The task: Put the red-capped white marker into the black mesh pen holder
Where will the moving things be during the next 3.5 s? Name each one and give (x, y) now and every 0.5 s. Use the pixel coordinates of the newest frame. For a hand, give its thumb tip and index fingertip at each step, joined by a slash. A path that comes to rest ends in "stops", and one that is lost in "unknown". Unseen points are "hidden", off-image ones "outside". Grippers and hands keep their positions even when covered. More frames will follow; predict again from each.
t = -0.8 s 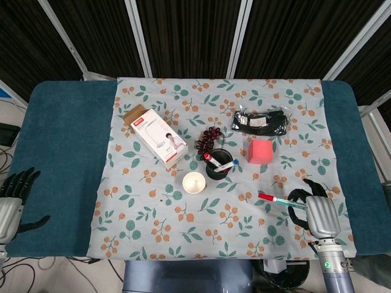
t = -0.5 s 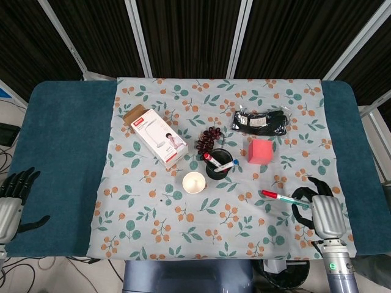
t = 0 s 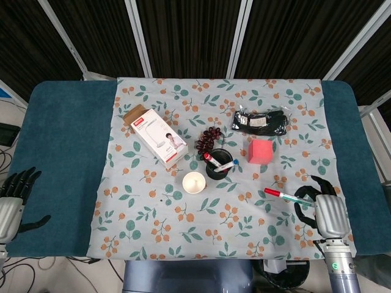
red-capped white marker: (290, 197) (283, 195) (265, 168) (249, 147) (245, 153) (238, 157) (224, 162) (224, 161)
right robot hand: (296, 203)/(296, 195) (290, 200)/(290, 193) (270, 173)/(267, 163) (251, 152)/(247, 141) (242, 157)/(238, 147) (236, 162)/(233, 152) (224, 164)/(219, 141) (235, 162)/(228, 137)

